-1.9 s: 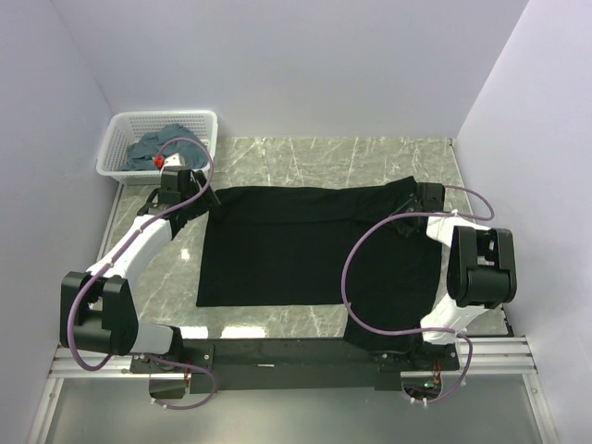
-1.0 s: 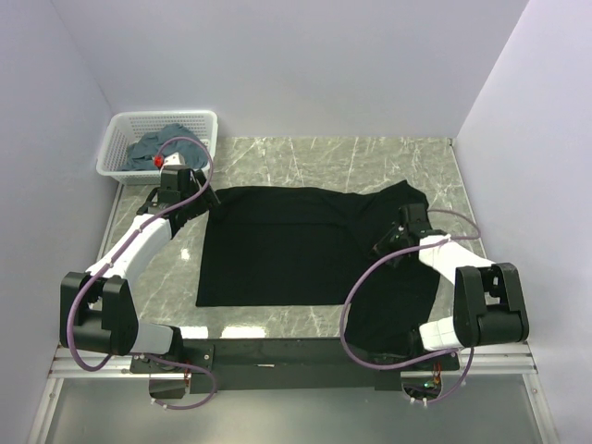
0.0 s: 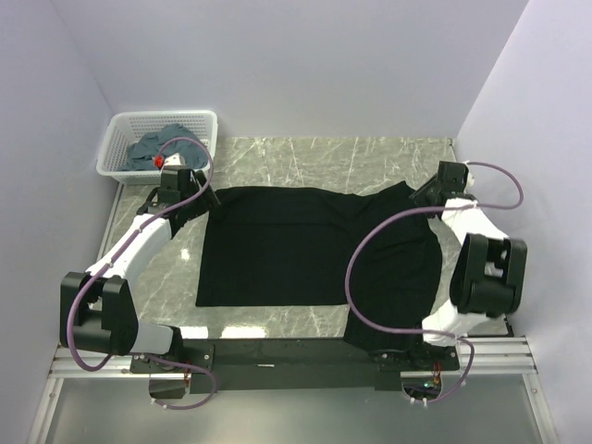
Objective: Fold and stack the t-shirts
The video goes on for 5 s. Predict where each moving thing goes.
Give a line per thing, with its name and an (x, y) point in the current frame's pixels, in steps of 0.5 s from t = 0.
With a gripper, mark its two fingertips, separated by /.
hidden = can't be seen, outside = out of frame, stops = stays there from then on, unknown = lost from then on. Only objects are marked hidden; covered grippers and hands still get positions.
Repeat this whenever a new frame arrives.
robot's left gripper: (193, 211)/(216, 200) (191, 211)/(215, 200) (192, 212)/(215, 202) (191, 214)/(215, 204) (201, 213)/(223, 201) (213, 216)/(233, 204) (214, 215)/(234, 204) (216, 211)/(237, 202) stops
robot's right gripper: (413, 200)/(419, 207) (421, 198)/(430, 205) (424, 200)/(424, 201) (440, 201)/(441, 202) (428, 200)/(435, 208) (424, 213)/(431, 221) (427, 220)/(436, 229) (430, 221)/(441, 232) (422, 220)/(432, 230) (406, 221)/(416, 228) (420, 223)/(431, 231)

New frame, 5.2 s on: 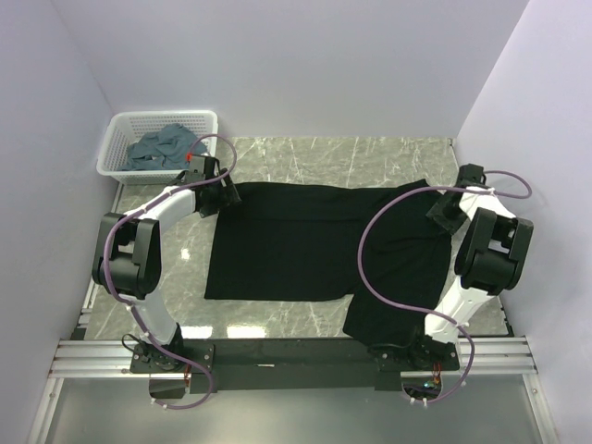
black t-shirt: (337, 252) (337, 252) (337, 252) (337, 252) (337, 252) (337, 252) (337, 252) (337, 252) (337, 251) (337, 246) (337, 239)
robot's left gripper: (218, 211)/(239, 202) (219, 211)/(240, 201) (219, 211)/(240, 201) (219, 211)/(240, 201) (220, 211)/(240, 200) (220, 210)/(237, 198) (221, 210)/(237, 200) (223, 211)/(239, 205) (231, 203)/(233, 203) (227, 174)/(228, 173) (230, 158)/(231, 158)
robot's right gripper: (428, 225)/(439, 233) (424, 222)/(433, 230) (424, 227)/(433, 235) (425, 233)/(425, 234) (426, 229)/(426, 229) (426, 227)/(426, 227) (426, 227)/(426, 227) (426, 226)/(426, 226) (428, 221)/(428, 221) (439, 174)/(439, 174) (436, 162)/(436, 162)

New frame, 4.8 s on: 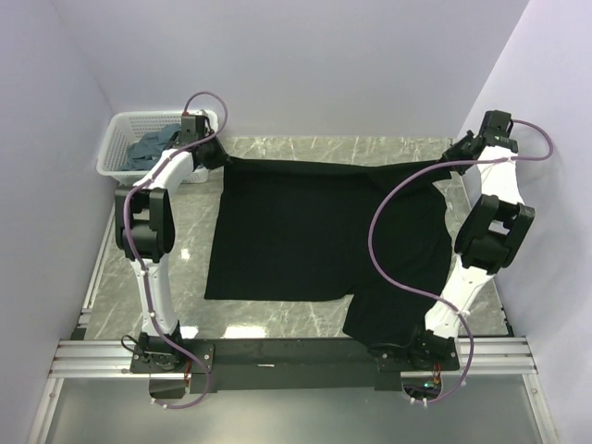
robot's left gripper: (230, 162)/(231, 161) (229, 160)/(230, 159) (226, 150)/(227, 149) (227, 151)/(228, 151) (224, 165)/(226, 164) (219, 174)/(221, 173) (216, 192)/(218, 191) (216, 210)/(218, 209) (217, 212)/(219, 211) (218, 210)/(220, 209) (219, 203)/(221, 202)
robot's right gripper: (437, 163)/(437, 163) (439, 155)/(439, 155) (441, 149)/(441, 149) (440, 153)/(440, 153) (443, 171)/(443, 171) (441, 188)/(441, 188) (439, 212)/(439, 212) (440, 227)/(440, 227) (437, 238)/(437, 238) (444, 227)/(444, 227) (443, 222)/(443, 222)

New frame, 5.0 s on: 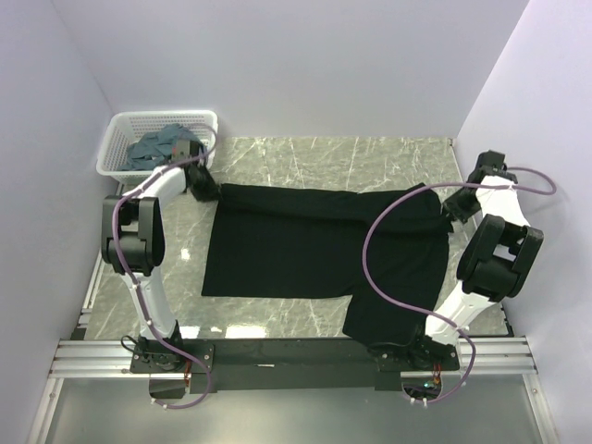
black t-shirt: (334, 252) (333, 237) (334, 236) (334, 234) (335, 243) (334, 248) stops
robot's left gripper: (220, 198)/(221, 197) (225, 150)/(227, 149) (226, 149)/(227, 148) (227, 147)/(228, 146) (222, 175)/(224, 174) (222, 210)/(224, 208) (210, 211)/(227, 198) (228, 186)/(243, 179) (234, 187)/(246, 183) stops
robot's right gripper: (443, 219)/(443, 219) (449, 170)/(449, 170) (449, 162)/(449, 162) (447, 161)/(447, 161) (448, 189)/(448, 189) (443, 216)/(443, 216) (442, 213)/(449, 220) (437, 178)/(444, 185) (430, 180)/(435, 186) (423, 185)/(428, 191) (427, 188)/(427, 188)

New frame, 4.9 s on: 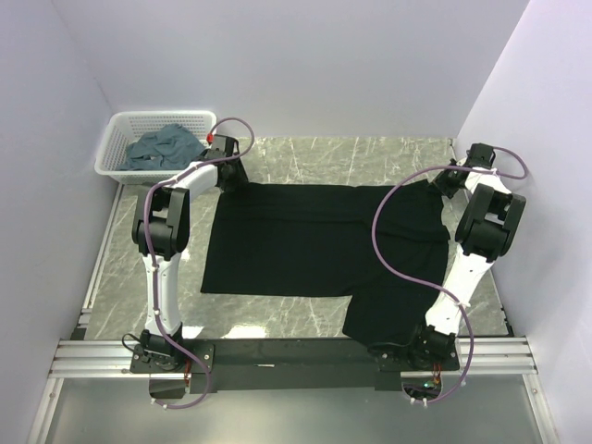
robot's left gripper: (234, 190)/(246, 185) (233, 190)/(244, 185) (233, 190)/(244, 185) (232, 190)/(246, 184) (232, 190)/(247, 184) (232, 190)/(247, 184) (232, 191)/(246, 185) (232, 191)/(245, 184) (231, 191)/(245, 184) (230, 191)/(247, 183) (221, 186)/(243, 177)
robot's right gripper: (426, 188)/(426, 188) (435, 193)/(435, 193) (441, 198)/(441, 198) (437, 204)/(439, 207) (439, 183)/(444, 191) (438, 183)/(441, 188) (440, 184)/(440, 184) (442, 187)/(442, 187) (442, 189)/(442, 189) (441, 188)/(444, 193) (446, 184)/(454, 194)

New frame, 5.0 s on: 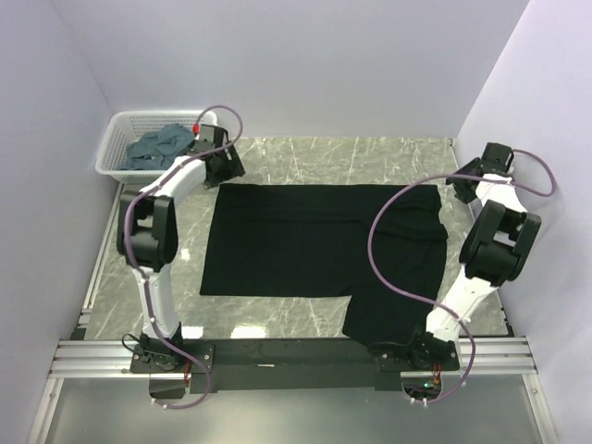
robot's left gripper: (219, 184)/(242, 175) (203, 198)/(228, 189) (198, 200)/(225, 193) (197, 201)/(224, 194) (198, 202)/(225, 196) (198, 202)/(225, 196) (199, 204)/(226, 199) (200, 206)/(227, 200) stops
robot's right gripper: (447, 184)/(455, 194) (400, 207)/(409, 213) (408, 236)/(419, 248) (419, 227)/(427, 241) (417, 229)/(423, 239) (421, 222)/(421, 222) (413, 194)/(414, 196) (405, 189)/(413, 198) (404, 202)/(414, 213) (397, 202)/(406, 213) (386, 197)/(393, 205)

